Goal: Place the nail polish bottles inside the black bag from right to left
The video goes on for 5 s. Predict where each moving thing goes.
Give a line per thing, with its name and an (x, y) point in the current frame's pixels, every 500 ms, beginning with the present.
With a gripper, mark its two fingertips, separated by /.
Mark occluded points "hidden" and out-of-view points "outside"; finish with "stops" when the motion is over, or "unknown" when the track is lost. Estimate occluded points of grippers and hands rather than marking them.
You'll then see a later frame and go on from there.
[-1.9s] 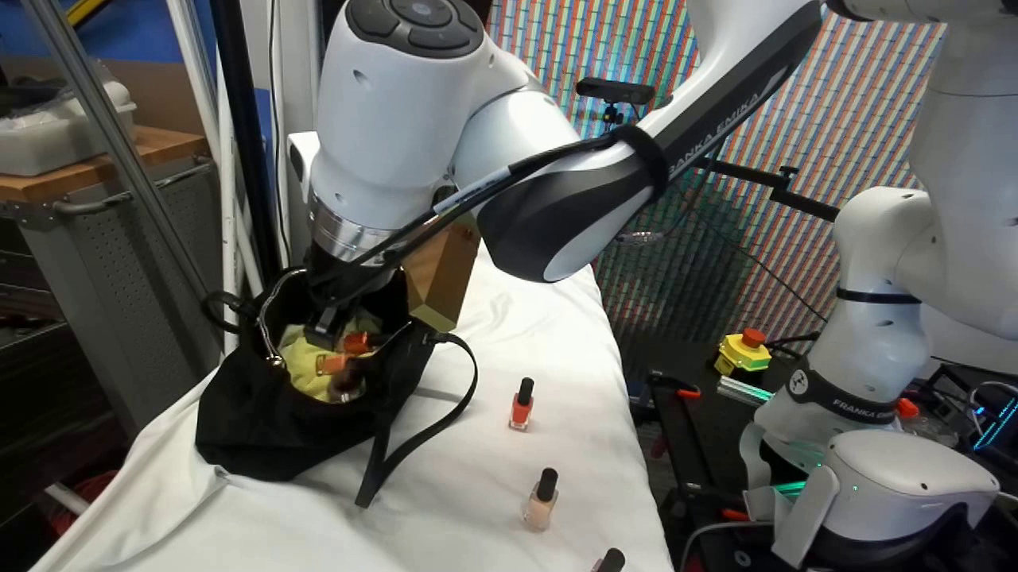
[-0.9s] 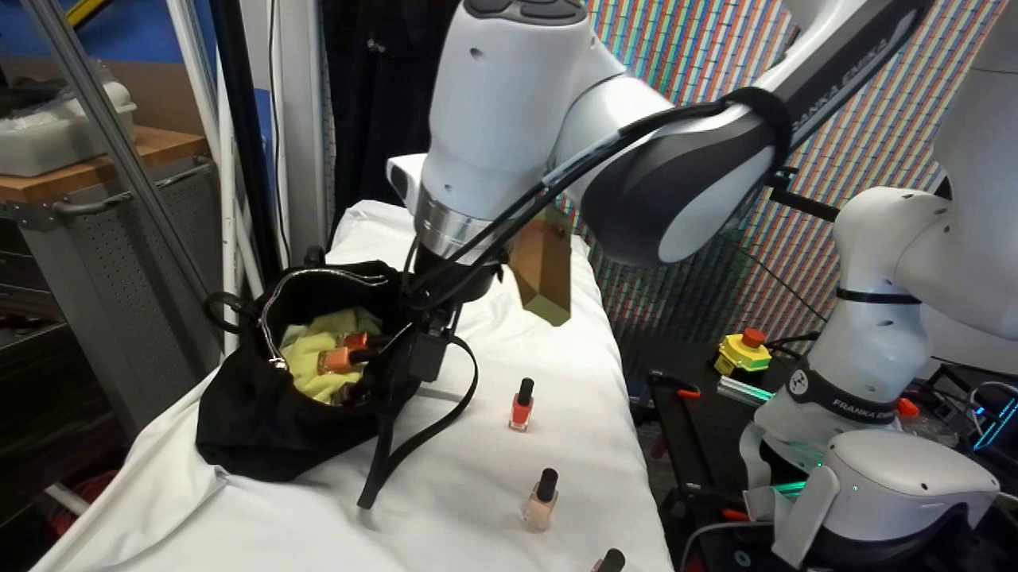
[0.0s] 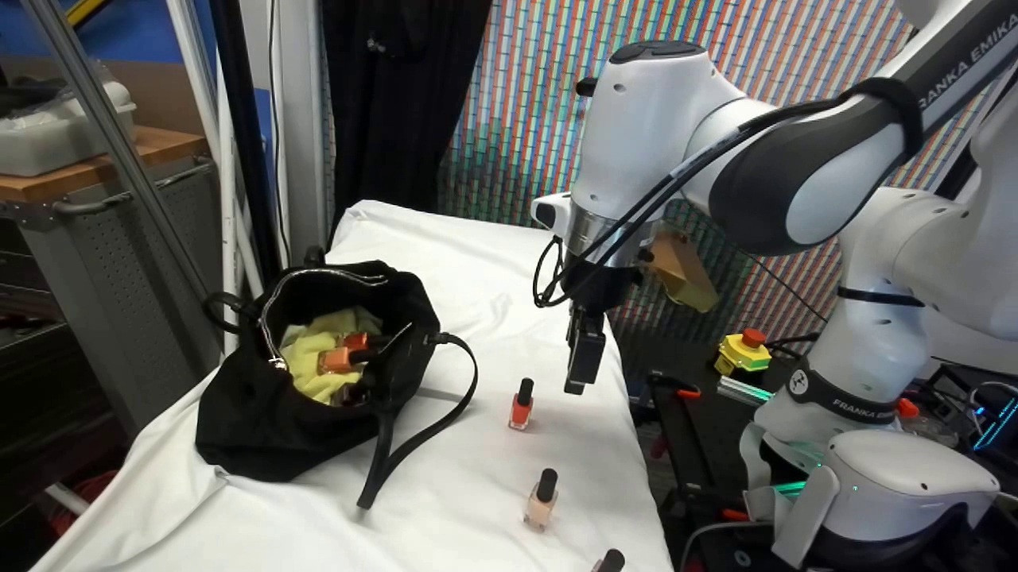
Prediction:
gripper: (571, 340)/(571, 388) (575, 377)/(582, 425) (570, 395)/(581, 444) (542, 395)/(553, 444) (522, 381)/(530, 429) (508, 383)/(513, 430) (503, 386)/(505, 431) (499, 383)/(499, 429) (500, 377)/(500, 425) (516, 382)/(517, 431) (516, 387)/(517, 436)

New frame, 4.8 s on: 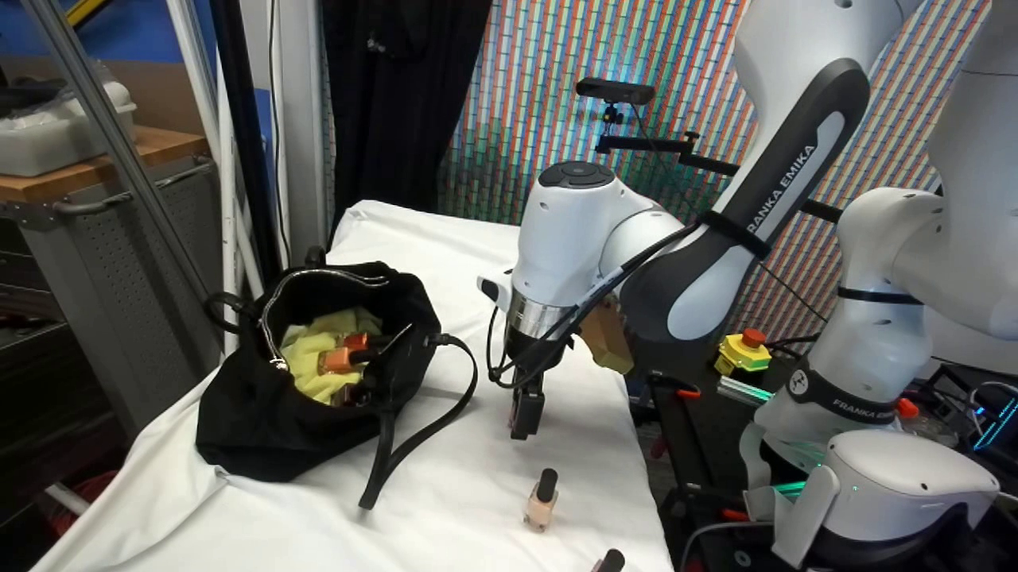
red nail polish bottle: (522, 404) (522, 404) (522, 404) (523, 404) (544, 411) (517, 385) (427, 342) (351, 328) (335, 348) (318, 368) (309, 380)
gripper: (517, 387)/(518, 435) (516, 387)/(517, 436) (515, 401)/(515, 428) (516, 405)/(516, 426) (534, 410)/(536, 434) (506, 390)/(508, 416) (415, 335)/(410, 361) (341, 315)/(331, 340) (311, 305)/(298, 328) (304, 288)/(279, 329) (307, 287)/(276, 342)

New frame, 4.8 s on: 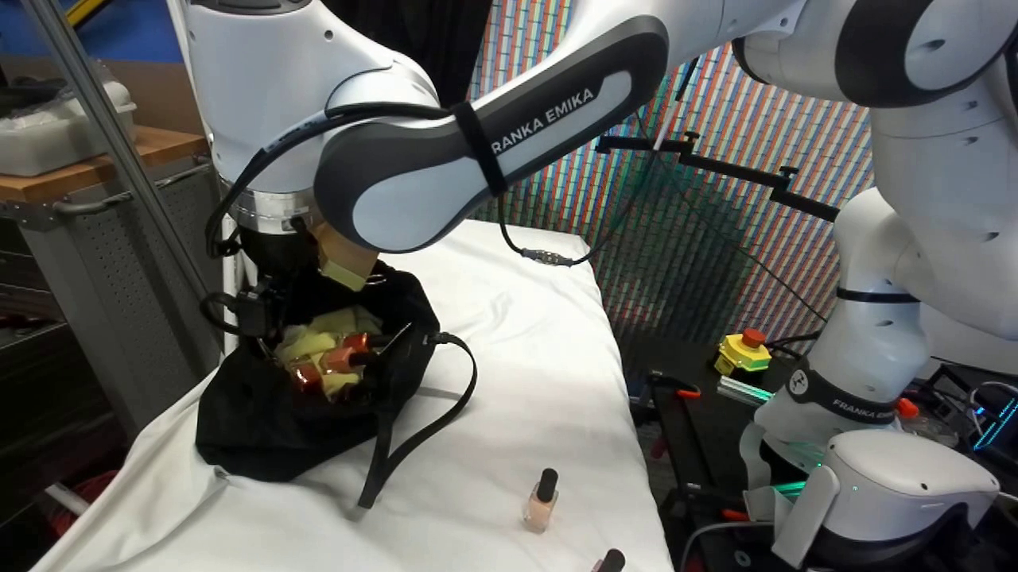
gripper: (307, 283)/(275, 335) (326, 296)/(297, 354) (416, 307)/(392, 369) (528, 322)/(516, 382) (574, 364)/(568, 425) (566, 417)/(561, 484) (556, 446)/(549, 515) (535, 454)/(526, 521) (524, 462)/(513, 529) (527, 470)/(517, 538) (526, 472)/(516, 541)

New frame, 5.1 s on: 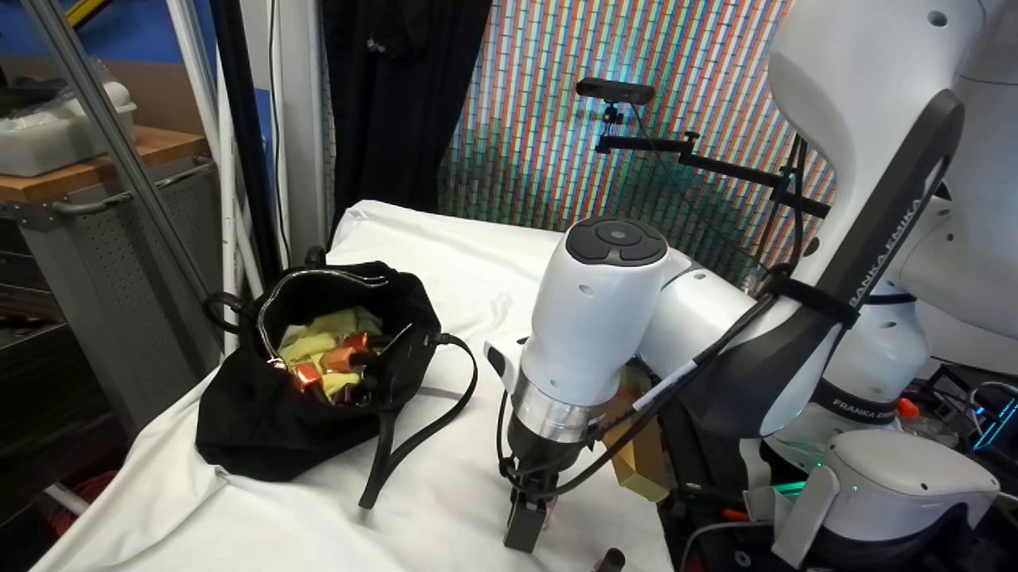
beige nail polish bottle: (541, 500) hidden (541, 500) (541, 500) (541, 500) (542, 502) (543, 503) (542, 500) (507, 449) (428, 367) (349, 317)
gripper: (524, 471)/(514, 541) (532, 468)/(522, 542) (539, 467)/(530, 542) (546, 468)/(538, 541) (541, 471)/(533, 543) (542, 480)/(538, 548) (540, 501)/(538, 534) (541, 498)/(540, 529) (514, 453)/(507, 483) (438, 366)/(424, 390) (362, 316)/(344, 336)

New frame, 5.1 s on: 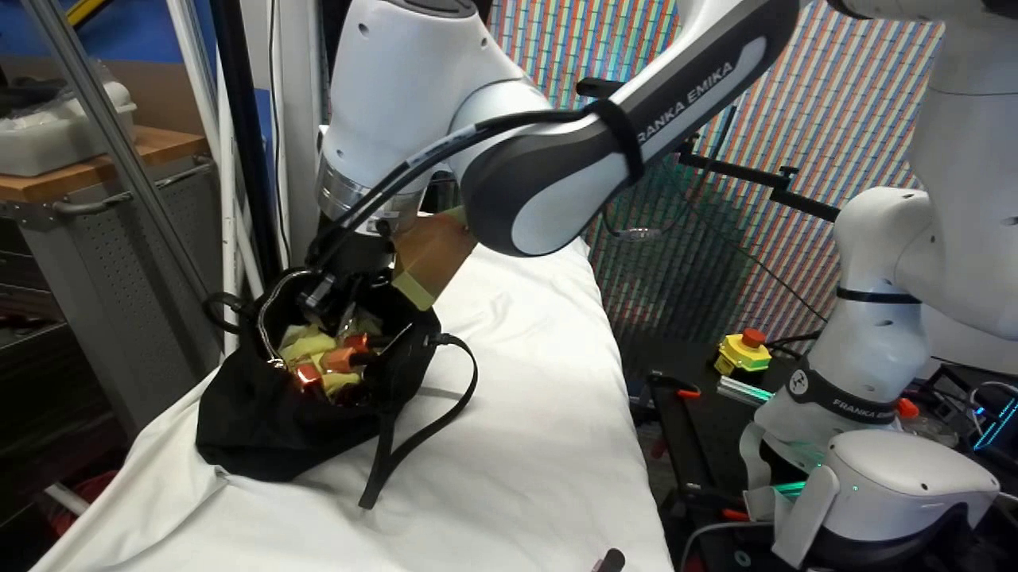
beige nail polish bottle: (329, 307) (314, 336) (318, 364) stops
gripper: (346, 312)/(327, 332) (314, 299)/(289, 325) (316, 289)/(272, 333) (329, 313)/(286, 365) (417, 347)/(379, 407) (533, 376)/(510, 443) (596, 441)/(590, 522) (610, 496)/outside (590, 506)/outside (569, 510)/outside (571, 527)/outside

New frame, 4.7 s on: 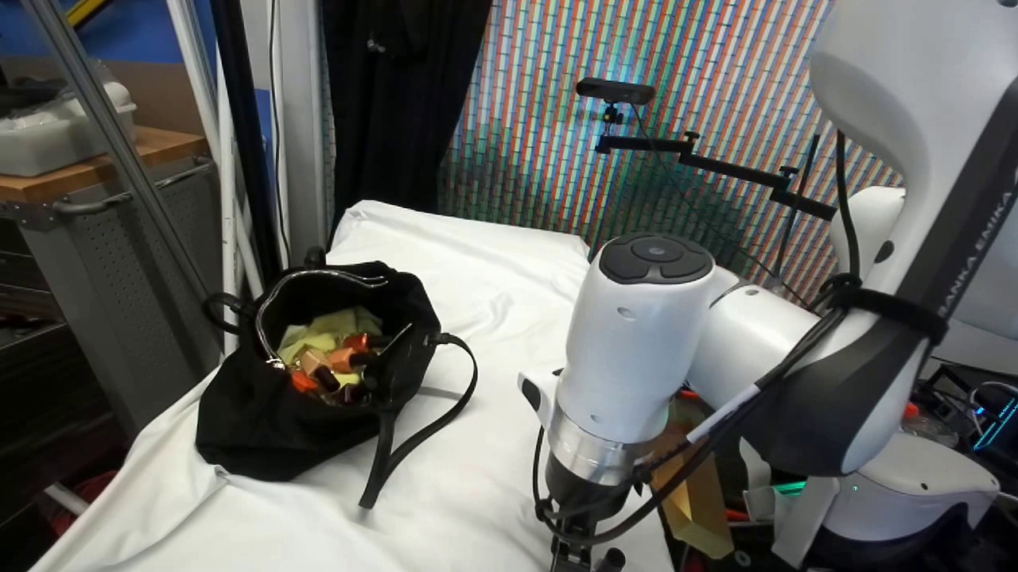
pink nail polish bottle: (606, 570) (606, 570) hidden hidden hidden hidden hidden hidden hidden (534, 499) (450, 407)
gripper: (567, 518)/outside (570, 528)/outside (572, 532)/outside (587, 536)/outside (602, 546)/outside (605, 551)/outside (602, 555)/outside outside (592, 567)/outside (546, 508)/(541, 543) (459, 405)/(445, 431)

